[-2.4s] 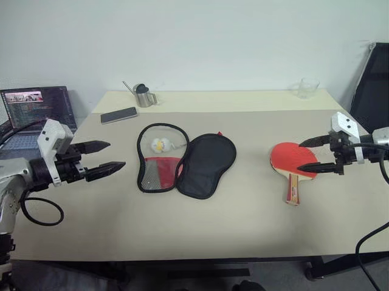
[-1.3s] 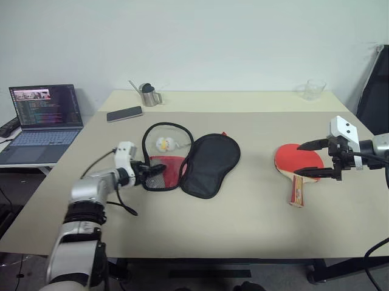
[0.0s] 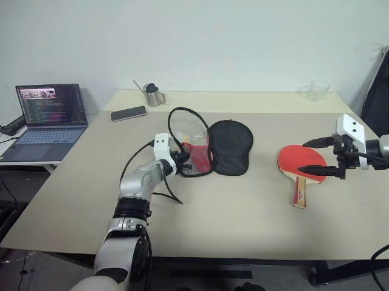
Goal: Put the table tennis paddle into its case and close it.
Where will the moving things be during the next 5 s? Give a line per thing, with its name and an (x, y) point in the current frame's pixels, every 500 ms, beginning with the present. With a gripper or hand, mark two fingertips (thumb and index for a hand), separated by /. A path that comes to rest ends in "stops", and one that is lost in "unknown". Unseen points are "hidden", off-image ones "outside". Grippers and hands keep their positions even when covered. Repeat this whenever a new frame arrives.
red and black paddle case: (211, 145) (212, 146) (212, 147) (212, 147) (208, 148) (200, 149) (198, 149) (195, 150) (194, 150) (191, 149) (192, 147)
red table tennis paddle: (301, 170) (301, 170) (301, 171) (301, 171) (299, 170) (289, 166) (285, 166) (281, 166) (278, 162) (249, 124) (215, 128)
white plush duck keychain: (184, 139) (185, 139) (185, 139) (186, 140) (184, 140) (175, 142) (173, 143) (170, 144) (169, 144) stops
left gripper: (186, 153)/(190, 155) (186, 153)/(191, 155) (186, 155)/(190, 160) (185, 158)/(189, 170) (185, 161)/(191, 177) (183, 158)/(188, 174) (180, 157)/(186, 173) (177, 156)/(184, 171) (171, 152)/(179, 167) (157, 154)/(165, 168) (137, 169)/(148, 182)
right gripper: (302, 145)/(297, 169) (302, 148)/(297, 172) (302, 148)/(294, 172) (302, 147)/(291, 172) (302, 147)/(290, 170) (295, 170)/(282, 181) (290, 174)/(274, 179) (286, 179)/(272, 179) (283, 174)/(275, 175) (255, 138)/(249, 139) (224, 147)/(218, 148)

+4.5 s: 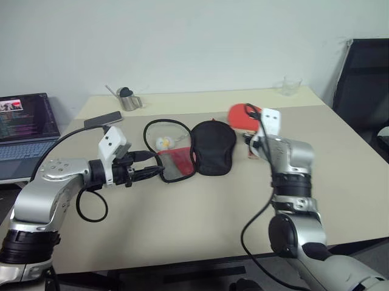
red table tennis paddle: (249, 124) (215, 128) (212, 136) (211, 140) (211, 139) (211, 140) (212, 140) (214, 140) (218, 140) stops
left gripper: (157, 154)/(165, 168) (137, 169)/(148, 182) (137, 172)/(147, 186) (137, 174)/(148, 187) (139, 173)/(151, 186) (140, 173)/(151, 186) (136, 170)/(148, 182) (129, 168)/(141, 175) (131, 164)/(144, 168) (140, 162)/(150, 164) (157, 159)/(164, 160)
right gripper: (255, 138)/(249, 139) (224, 147)/(218, 148) (220, 152)/(214, 153) (218, 154)/(211, 155) (219, 154)/(211, 155) (222, 152)/(206, 154) (224, 147)/(205, 151) (226, 136)/(212, 148) (225, 131)/(214, 149) (223, 135)/(213, 154) (223, 136)/(212, 156)

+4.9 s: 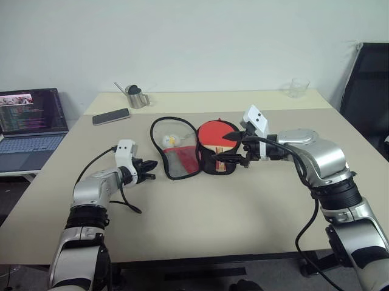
red and black paddle case: (196, 148) (205, 142) (214, 144) (218, 145) (218, 145) (218, 145) (218, 146) (218, 146) (213, 146) (209, 146) (210, 147)
red table tennis paddle: (218, 140) (218, 140) (218, 140) (218, 140) (218, 140) (218, 140) (218, 141) (218, 141) (212, 142) (209, 142) (209, 142)
left gripper: (151, 161)/(158, 162) (181, 150)/(187, 152) (203, 152)/(208, 153) (194, 146)/(199, 149) (175, 150)/(185, 161) (165, 159)/(181, 174) (159, 160)/(176, 176) (156, 161)/(173, 176) stops
right gripper: (222, 137)/(211, 157) (227, 133)/(215, 151) (255, 113)/(239, 130) (253, 126)/(248, 134) (239, 143)/(247, 153) (228, 150)/(239, 164) (223, 154)/(234, 167) (223, 154)/(233, 167) (215, 155)/(224, 168) (212, 160)/(217, 169) (213, 165)/(217, 170)

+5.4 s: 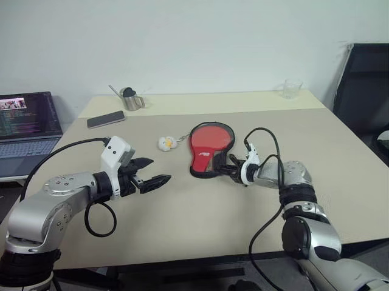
red and black paddle case: (211, 149) (216, 170) (218, 187) (218, 200) (218, 202) (220, 203) stops
red table tennis paddle: (210, 144) (216, 166) (217, 182) (217, 194) (218, 196) (219, 197) stops
white plush duck keychain: (168, 144) (172, 143) (180, 147) (186, 151) (186, 151) (187, 151) (189, 151) (188, 151) (187, 151) (190, 150) (197, 147)
left gripper: (154, 161)/(171, 176) (165, 161)/(180, 177) (170, 161)/(184, 177) (172, 161)/(186, 178) (172, 161)/(186, 178) (171, 160)/(185, 176) (168, 151)/(184, 166) (168, 141)/(185, 151) (175, 147)/(193, 153) (184, 154)/(198, 158) (192, 148)/(201, 153)
right gripper: (215, 167)/(218, 172) (226, 197)/(228, 201) (230, 219)/(233, 223) (233, 235)/(236, 240) (233, 236)/(237, 242) (242, 232)/(247, 236) (247, 192)/(244, 198) (229, 151)/(212, 165) (217, 166)/(202, 179) (214, 172)/(199, 184) (215, 175)/(200, 189)

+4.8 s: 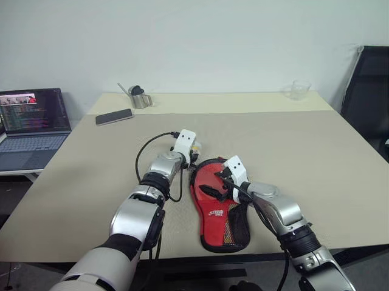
white plush duck keychain: (194, 149) (201, 144) hidden (239, 150) (243, 156) (235, 158) (230, 157) (230, 157) (231, 156) stops
white handheld controller: hidden hidden (29, 132) (45, 148) (43, 168) (25, 180) (13, 186) hidden hidden hidden (13, 165)
left gripper: (189, 151)/(198, 155) (196, 144)/(204, 152) (209, 144)/(214, 153) (230, 147)/(233, 158) (240, 153)/(242, 164) (234, 154)/(236, 172) (227, 151)/(231, 175) (220, 154)/(229, 176) (213, 157)/(226, 177) (205, 169)/(222, 187) (200, 174)/(217, 190)
right gripper: (214, 173)/(199, 186) (218, 178)/(202, 192) (218, 188)/(204, 205) (218, 194)/(203, 211) (218, 196)/(203, 213) (216, 197)/(202, 214) (218, 189)/(205, 206) (228, 167)/(219, 186) (238, 144)/(232, 166) (241, 131)/(229, 144) (239, 147)/(224, 152)
human hand: outside outside (25, 146)/(36, 118) (40, 166)/(61, 139) (34, 187)/(61, 162) (14, 198)/(51, 170) (1, 200)/(46, 172) outside outside outside (18, 173)/(38, 175)

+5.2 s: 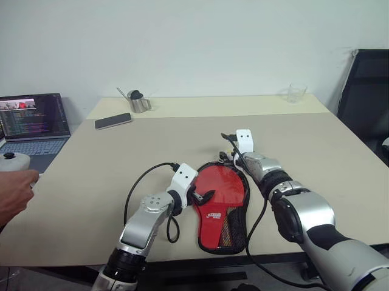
red and black paddle case: (222, 205) (222, 205) (222, 205) (223, 205) (225, 206) (227, 206) (231, 207) (233, 209) (235, 210) stops
red table tennis paddle: (221, 199) (221, 199) (221, 199) (221, 199) (223, 199) (225, 200) (229, 201) (231, 203) (233, 204) stops
white plush duck keychain: (233, 154) (234, 154) (234, 154) (238, 156) (247, 162) (257, 167) (263, 182) (266, 209) (268, 236) (266, 247) (264, 255)
white handheld controller: (13, 165) (12, 163) (9, 160) (6, 156) hidden hidden hidden hidden hidden hidden hidden
left gripper: (198, 176)/(215, 192) (205, 174)/(221, 189) (215, 174)/(231, 189) (219, 173)/(235, 188) (222, 174)/(238, 188) (225, 174)/(240, 188) (229, 175)/(244, 189) (232, 176)/(246, 190) (235, 176)/(249, 191) stops
right gripper: (238, 153)/(222, 155) (237, 153)/(224, 156) (237, 153)/(226, 156) (241, 153)/(231, 157) (249, 156)/(241, 162) (258, 160)/(251, 168) (264, 173)/(258, 183) (266, 201)/(261, 212) (267, 229)/(264, 241) (266, 238)/(262, 253) (264, 246)/(260, 262)
human hand: (18, 173)/(38, 175) (17, 171)/(37, 173) (14, 169)/(33, 171) (10, 165)/(30, 167) outside outside outside outside outside outside outside

